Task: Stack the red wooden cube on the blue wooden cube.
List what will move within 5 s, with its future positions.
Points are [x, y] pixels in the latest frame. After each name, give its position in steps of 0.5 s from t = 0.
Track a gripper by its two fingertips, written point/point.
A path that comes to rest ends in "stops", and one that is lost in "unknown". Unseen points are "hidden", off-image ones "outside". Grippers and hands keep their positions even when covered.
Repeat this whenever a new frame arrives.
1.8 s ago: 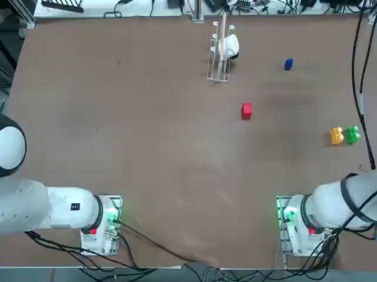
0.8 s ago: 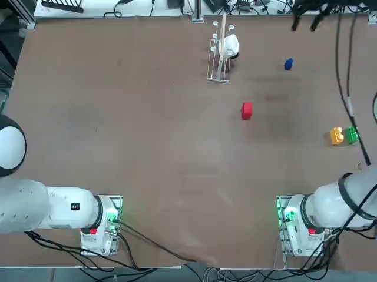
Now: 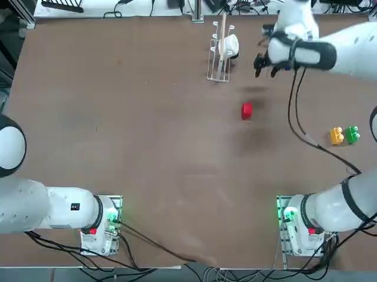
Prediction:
red wooden cube: [247, 111] [247, 111] [247, 111] [247, 111] [247, 111] [247, 110] [251, 98] [266, 73] [287, 52] [298, 48] [298, 49]
right gripper: [257, 77]/[273, 77] [248, 93]/[263, 93] [242, 104]/[256, 104] [240, 110]/[254, 110] [239, 113]/[253, 113] [240, 113]/[252, 113] [244, 101]/[256, 101] [259, 77]/[271, 76] [280, 57]/[293, 53] [291, 52]/[302, 48] [292, 54]/[302, 49]

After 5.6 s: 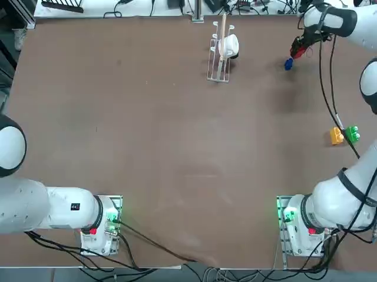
red wooden cube: [298, 52] [295, 56] stops

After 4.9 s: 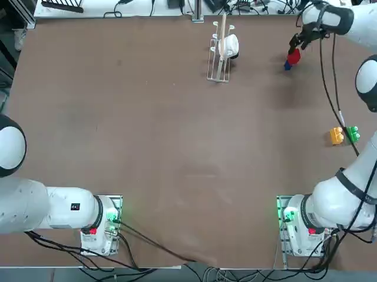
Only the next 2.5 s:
right gripper: [290, 54]/[303, 49] [301, 37]/[316, 32] outside outside outside outside

